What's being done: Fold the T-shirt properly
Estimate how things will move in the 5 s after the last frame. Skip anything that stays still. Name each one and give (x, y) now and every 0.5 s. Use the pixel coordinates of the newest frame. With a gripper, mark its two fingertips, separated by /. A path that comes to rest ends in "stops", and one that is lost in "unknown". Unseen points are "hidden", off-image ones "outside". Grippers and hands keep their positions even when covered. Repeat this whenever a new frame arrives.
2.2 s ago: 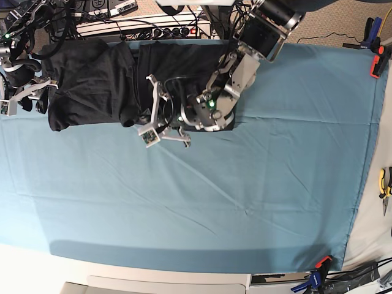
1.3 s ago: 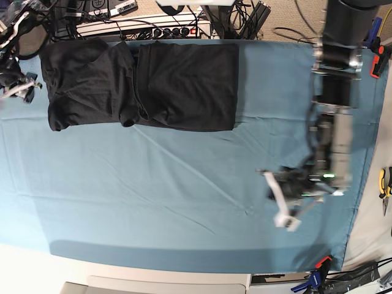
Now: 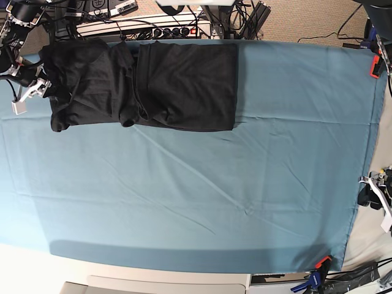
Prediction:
black T-shirt with colorful line print: (143, 86) (149, 87) (163, 89) (172, 88) (180, 87) (185, 87) (191, 86) (198, 84) stops
robot's left gripper: (374, 207)/(363, 203) (375, 197)/(364, 195) outside outside outside outside outside outside outside outside outside
robot's right gripper: (74, 91)/(65, 88) (72, 94)/(71, 93) (96, 100)/(94, 102) (141, 82)/(139, 83) (179, 92)/(177, 94) (197, 101)/(195, 102) (204, 100)/(202, 101) (224, 83)/(222, 84) (235, 67)/(227, 75) (255, 54)/(251, 66) (182, 109)/(182, 109)

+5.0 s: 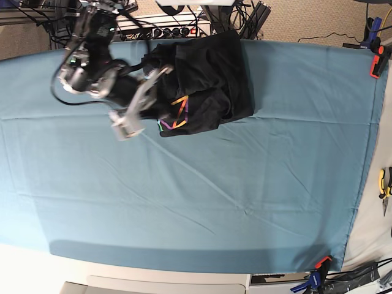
robot's right gripper: (182, 109)/(182, 109) (138, 95)/(138, 95) (166, 84)/(165, 84) (216, 52)/(216, 52) (218, 28)/(218, 28) (212, 55)/(211, 55) (198, 98)/(197, 98) (233, 104)/(233, 104) (241, 98)/(240, 98) (217, 131)/(204, 141) (163, 134)/(148, 136)

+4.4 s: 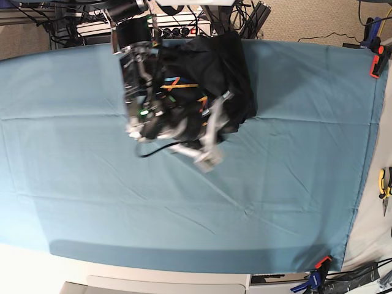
robot's left gripper: outside outside outside outside outside outside outside outside outside (378, 104)/(370, 101) (332, 67)/(325, 63)
robot's right gripper: (238, 117)/(228, 127) (160, 137)/(144, 139) (171, 128)/(159, 129) (192, 123)/(180, 129) (185, 125)/(171, 131) (209, 125)/(195, 128) (198, 122)/(183, 124) (192, 123)/(183, 124) (189, 123)/(186, 124) stops

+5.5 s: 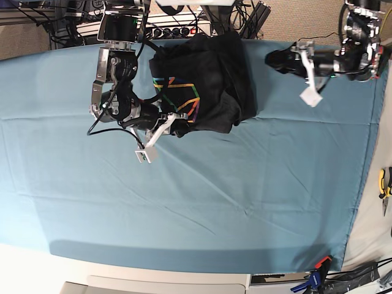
robot's left gripper: (279, 68)/(272, 64) (248, 54)/(240, 46) (244, 64)/(234, 53) (237, 70)/(223, 57) (232, 69)/(216, 53) (234, 59)/(215, 47) (248, 64)/(229, 56) (271, 74)/(252, 68) (257, 60)/(242, 57) (219, 34)/(206, 27) (241, 44)/(227, 38)

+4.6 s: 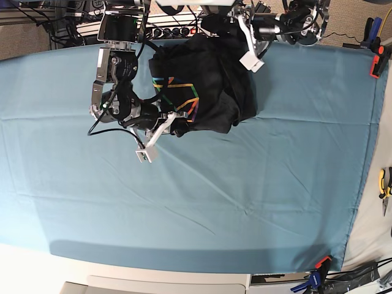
black T-shirt with colorful line print: (203, 83) (203, 83) (203, 83) (203, 84) (203, 85) (203, 86) (204, 89) (209, 96) (214, 103) (216, 102) (207, 95)
robot's left gripper: (221, 35)/(207, 29) (244, 47)/(231, 41) (249, 62)/(234, 56) (236, 62)/(222, 56) (218, 60)/(203, 53) (215, 69)/(209, 67) (216, 69)/(213, 68) (223, 72)/(220, 70) (237, 104)/(234, 102) (245, 114)/(242, 111) (221, 95)/(218, 92)
robot's right gripper: (188, 123)/(185, 123) (188, 123)/(185, 123) (188, 123)/(185, 123) (188, 123)/(185, 123) (188, 123)/(185, 123) (188, 123)/(185, 123) (188, 123)/(185, 123) (188, 123)/(185, 123) (188, 117)/(185, 118) (185, 97)/(182, 98) (184, 97)/(181, 98)

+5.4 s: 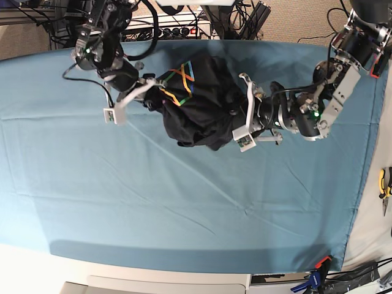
black T-shirt with colorful line print: (202, 101) (208, 98) (213, 94) (217, 96) (217, 97) (218, 96) (218, 97) (220, 98) (219, 97) (212, 93) (208, 92)
robot's left gripper: (234, 115)/(231, 112) (229, 119)/(227, 116) (231, 119)/(229, 116) (248, 122)/(246, 118) (247, 116)/(245, 113) (249, 119)/(248, 115) (252, 129)/(248, 117) (273, 178)/(266, 164) (278, 222)/(266, 210) (281, 222)/(269, 210) (285, 188)/(273, 177)
robot's right gripper: (164, 100)/(160, 100) (167, 76)/(163, 76) (198, 65)/(195, 65) (199, 65)/(196, 66) (198, 66)/(194, 67) (198, 65)/(194, 66) (197, 65)/(194, 66) (197, 65)/(194, 66) (184, 92)/(180, 94) (183, 76)/(168, 82) (143, 100)/(127, 103)

